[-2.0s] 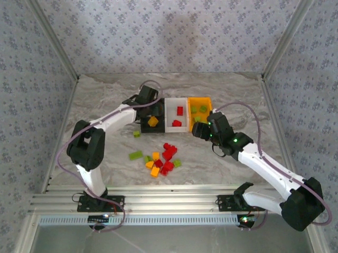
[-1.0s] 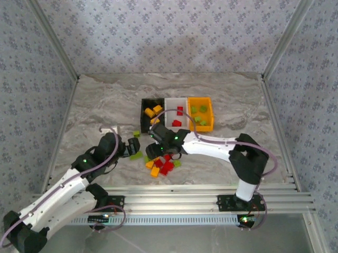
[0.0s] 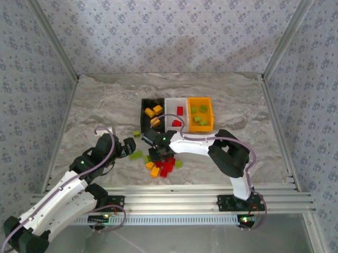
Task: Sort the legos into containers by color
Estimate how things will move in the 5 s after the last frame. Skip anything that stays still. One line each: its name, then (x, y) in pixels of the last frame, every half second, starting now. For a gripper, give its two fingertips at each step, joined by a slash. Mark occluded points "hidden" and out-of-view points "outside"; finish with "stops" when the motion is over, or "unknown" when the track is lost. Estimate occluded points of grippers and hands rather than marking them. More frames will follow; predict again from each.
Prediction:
small green lego brick: (147, 159) (147, 159) (147, 159) (147, 159) hidden hidden (175, 121) hidden (203, 114) stops
robot's left gripper: (113, 147)/(131, 141) (113, 147)/(131, 141) (117, 151)/(134, 146) (127, 156)/(143, 154) (142, 157)/(153, 155) (146, 157)/(150, 156) (155, 137)/(158, 137) (190, 104)/(192, 104) (197, 100)/(208, 100) (174, 108)/(191, 109) (125, 142)/(143, 139)
robot's right gripper: (155, 158)/(162, 155) (152, 132)/(157, 131) (143, 113)/(153, 111) (150, 109)/(163, 108) (165, 115)/(178, 115) (171, 116)/(185, 116) (187, 119)/(201, 121) (203, 133)/(216, 136) (202, 136)/(216, 140) (180, 150)/(194, 148) (165, 147)/(177, 143)

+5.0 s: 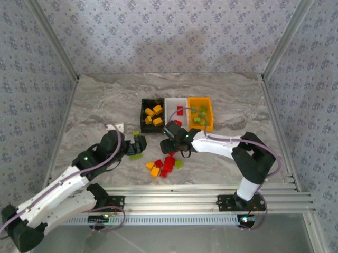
red lego brick: (172, 151) (172, 152) (172, 152) (172, 152) (172, 152) (172, 152) (172, 152) hidden hidden (175, 111) hidden
robot's left gripper: (126, 142)/(144, 139) (116, 149)/(133, 143) (116, 149)/(133, 143) (122, 150)/(139, 145) (123, 151)/(140, 147) (122, 152)/(139, 147) (121, 154)/(138, 149) (122, 154)/(138, 149) (124, 153)/(141, 150) (127, 150)/(145, 149) (127, 155)/(143, 154)
robot's right gripper: (165, 147)/(177, 143) (164, 146)/(170, 143) (166, 136)/(170, 135) (174, 110)/(178, 109) (171, 115)/(184, 115) (168, 144)/(182, 148) (170, 151)/(180, 155) (177, 141)/(183, 142) (173, 112)/(178, 113) (169, 110)/(182, 110) (173, 111)/(186, 111)

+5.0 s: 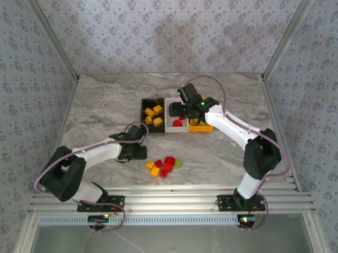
robot's left gripper: (127, 155)/(142, 154) (129, 155)/(141, 154) (149, 128)/(160, 128) (191, 103)/(202, 104) (191, 100)/(208, 102) (146, 125)/(164, 125) (126, 144)/(144, 141) (123, 144)/(142, 141) (123, 146)/(141, 143) (122, 148)/(140, 145) (120, 150)/(138, 146)
robot's right gripper: (173, 111)/(186, 111) (177, 111)/(190, 112) (193, 119)/(206, 122) (210, 133)/(223, 138) (204, 134)/(218, 139) (173, 151)/(186, 148) (164, 159)/(175, 153) (167, 160)/(173, 157) (174, 135)/(179, 133) (164, 149)/(178, 145) (166, 158)/(176, 156)

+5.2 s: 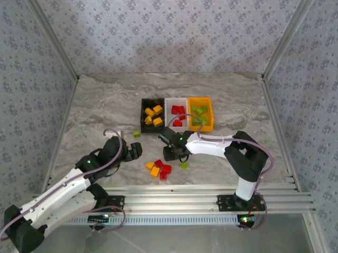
small green lego brick: (136, 134) (136, 134) (136, 134) hidden hidden hidden hidden hidden (204, 112) stops
robot's left gripper: (120, 150)/(138, 146) (119, 150)/(137, 146) (124, 154)/(141, 151) (128, 142)/(143, 142) (130, 134)/(142, 134) (135, 137)/(140, 137) (179, 122)/(184, 123) (198, 107)/(208, 109) (173, 112)/(191, 114) (134, 140)/(152, 138) (128, 144)/(146, 141)
robot's right gripper: (169, 156)/(176, 154) (174, 115)/(182, 116) (170, 108)/(183, 109) (174, 112)/(188, 113) (178, 110)/(191, 111) (181, 113)/(195, 115) (207, 128)/(220, 133) (210, 133)/(223, 138) (187, 146)/(201, 145) (164, 169)/(175, 160) (168, 165)/(177, 158)

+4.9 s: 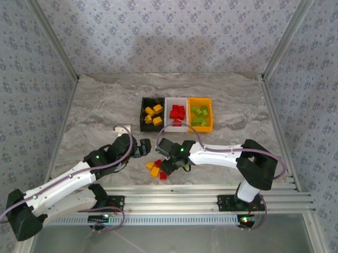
red lego brick: hidden (175, 162) hidden hidden hidden hidden (174, 114) stops
robot's left gripper: (128, 144)/(147, 142) (127, 144)/(145, 141) (124, 144)/(143, 140) (123, 144)/(142, 141) (127, 149)/(145, 147) (141, 157)/(155, 159) (147, 160)/(159, 163) (136, 164)/(147, 166) (141, 163)/(146, 163) (144, 120)/(149, 119) (148, 106)/(160, 104)
robot's right gripper: (166, 168)/(175, 160) (168, 159)/(180, 151) (171, 159)/(177, 156) (171, 122)/(177, 120) (171, 112)/(181, 111) (174, 114)/(188, 113) (184, 126)/(198, 126) (186, 125)/(200, 125) (188, 124)/(202, 124) (190, 127)/(204, 127) (190, 135)/(204, 136)

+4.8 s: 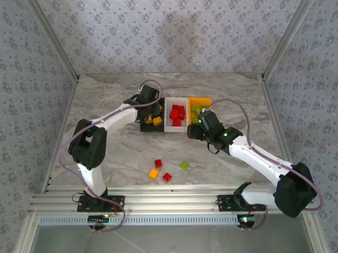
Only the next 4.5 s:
small green lego brick: (184, 166) (184, 166) hidden hidden hidden hidden hidden (193, 113) stops
orange square lego brick: (154, 173) (154, 173) (154, 173) (154, 173) (154, 173) (154, 173) hidden hidden hidden (152, 112)
robot's left gripper: (149, 109)/(156, 108) (151, 106)/(169, 104) (138, 147)/(156, 147) (129, 154)/(147, 152) (129, 155)/(147, 153) (133, 157)/(151, 156) (145, 169)/(160, 174) (150, 172)/(156, 174) (144, 131)/(150, 131) (150, 103)/(157, 102)
robot's right gripper: (191, 130)/(205, 130) (185, 152)/(199, 151) (181, 167)/(194, 163) (185, 165)/(191, 163) (194, 119)/(201, 120) (192, 106)/(205, 109) (194, 110)/(208, 113) (197, 113)/(211, 117) (196, 126)/(210, 129) (187, 143)/(201, 143)

